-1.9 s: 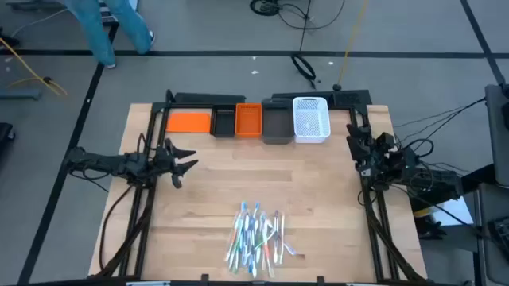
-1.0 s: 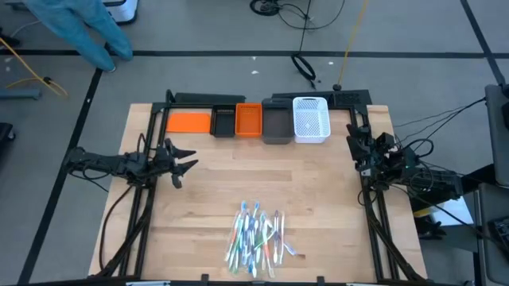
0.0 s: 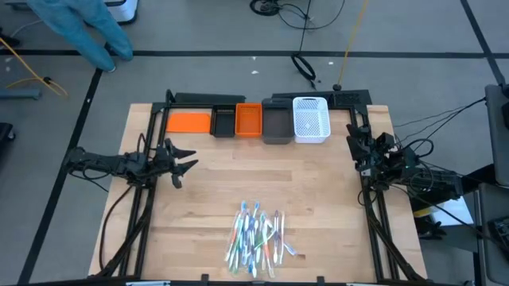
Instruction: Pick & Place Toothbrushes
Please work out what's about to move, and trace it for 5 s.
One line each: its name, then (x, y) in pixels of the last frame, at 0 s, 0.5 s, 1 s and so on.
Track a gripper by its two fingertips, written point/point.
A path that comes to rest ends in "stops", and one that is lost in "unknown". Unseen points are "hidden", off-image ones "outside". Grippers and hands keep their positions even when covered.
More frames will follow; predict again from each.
robot's right gripper: (340, 140)/(340, 130) (340, 140)/(341, 129) (341, 141)/(339, 131) (310, 173)/(308, 164) (300, 202)/(299, 195) (292, 213)/(293, 208) (287, 222)/(288, 216) (284, 223)/(285, 217) (282, 227)/(283, 221) stops

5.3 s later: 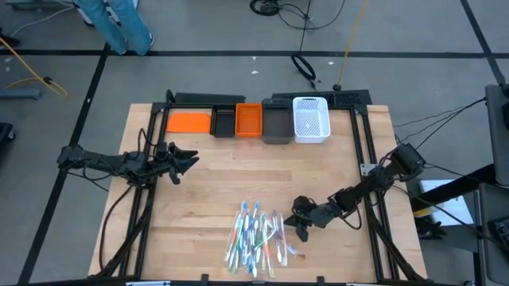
white and orange toothbrush: (284, 240) (285, 230) (277, 214) (269, 198) (266, 192) (266, 192) (265, 190) (265, 188) (266, 188) stops
white and purple toothbrush: (277, 236) (278, 236) (277, 229) (276, 223) stops
robot's left gripper: (199, 153)/(200, 159) (199, 153)/(200, 159) (205, 158)/(205, 163) (222, 167)/(221, 173) (257, 181)/(256, 189) (265, 186)/(265, 194) (265, 186)/(264, 195) (265, 186)/(265, 192) (265, 189)/(265, 189) stops
robot's right gripper: (284, 223)/(284, 223) (285, 213)/(285, 213) (280, 197)/(280, 197) (272, 188)/(272, 188) (270, 184)/(270, 184) (270, 184)/(270, 184) (269, 180)/(269, 180) (268, 177)/(268, 177) (268, 178)/(268, 178) (273, 192)/(272, 185) (280, 207)/(280, 199)

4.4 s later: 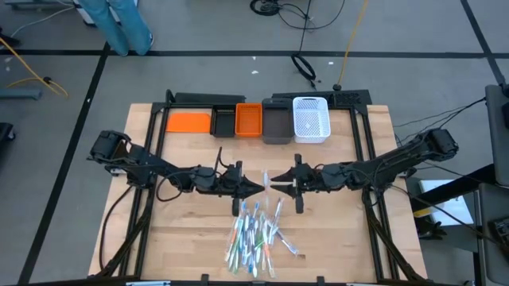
white and orange toothbrush: (266, 189) (266, 192) (266, 195) (265, 199) (264, 204) (264, 204) (264, 204) (264, 203) (272, 204) (281, 195) (287, 176)
robot's left gripper: (265, 189)/(265, 189) (265, 190)/(265, 190) (264, 196)/(264, 196) (262, 202)/(262, 202) (262, 203)/(262, 203) (262, 202)/(262, 202) (262, 202)/(262, 202) (263, 201)/(263, 202) stops
robot's right gripper: (271, 187)/(271, 181) (279, 207)/(278, 198) (274, 203)/(275, 199) (267, 194)/(268, 192) (269, 198)/(269, 196) (265, 197)/(265, 196) (264, 190)/(264, 188) (265, 188)/(265, 188) (269, 196)/(270, 196) (284, 180)/(285, 179) (283, 176)/(283, 175)

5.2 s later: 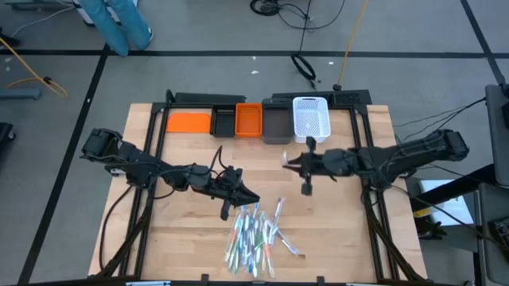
white and orange toothbrush: (285, 161) (289, 124) (305, 106) (310, 107) (311, 115) (309, 126) stops
robot's left gripper: (259, 199)/(259, 201) (259, 200)/(259, 202) (261, 192)/(261, 194) (262, 185)/(262, 187) (262, 185)/(262, 187) (262, 185)/(262, 187) (262, 185)/(262, 187) (261, 186)/(261, 188) (261, 186)/(261, 188) (261, 187)/(261, 189) (260, 190)/(260, 192)
robot's right gripper: (283, 164)/(283, 163) (289, 134)/(290, 133) (306, 116)/(307, 115) (310, 120)/(310, 120) (315, 124)/(316, 124) (313, 125)/(317, 122) (310, 123)/(314, 120) (297, 144)/(299, 140) (294, 182)/(294, 176) (291, 208)/(289, 201) (283, 215)/(281, 209)

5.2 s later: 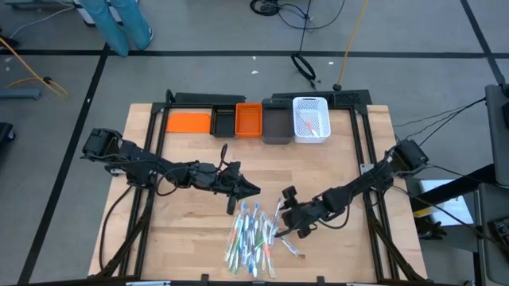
white and purple toothbrush: (275, 220) (274, 220) (269, 219) (268, 213) (264, 199) (270, 195) (267, 188) (266, 186) (266, 185) (265, 187) (261, 184)
robot's left gripper: (260, 190)/(260, 192) (260, 190)/(260, 192) (260, 190)/(260, 192) (260, 190)/(260, 193) (260, 195)/(260, 197) (260, 188)/(259, 202) (260, 183)/(260, 198) (261, 178)/(261, 195) (261, 183)/(261, 188) (261, 187)/(261, 187) (257, 184)/(257, 184)
robot's right gripper: (281, 217)/(279, 210) (277, 216)/(275, 211) (275, 214)/(275, 213) (275, 210)/(275, 209) (279, 198)/(279, 197) (278, 194)/(278, 193) (272, 189)/(272, 189) (270, 186)/(270, 186) (269, 187)/(269, 186) (269, 189)/(270, 185) (270, 189)/(272, 178)

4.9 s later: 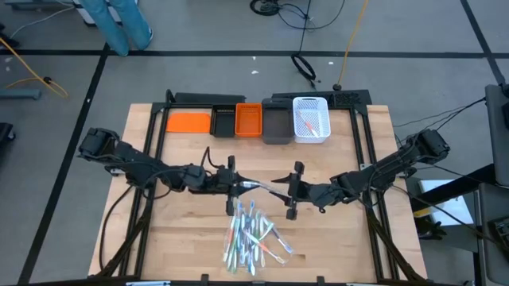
white and purple toothbrush: (265, 188) (243, 169) (228, 135) (225, 125) (223, 115) stops
robot's left gripper: (259, 185)/(259, 186) (244, 167)/(244, 167) (227, 132)/(227, 132) (219, 112)/(219, 112) stops
robot's right gripper: (270, 191)/(272, 181) (271, 180)/(275, 169) (273, 177)/(276, 167) (278, 179)/(281, 169) stops

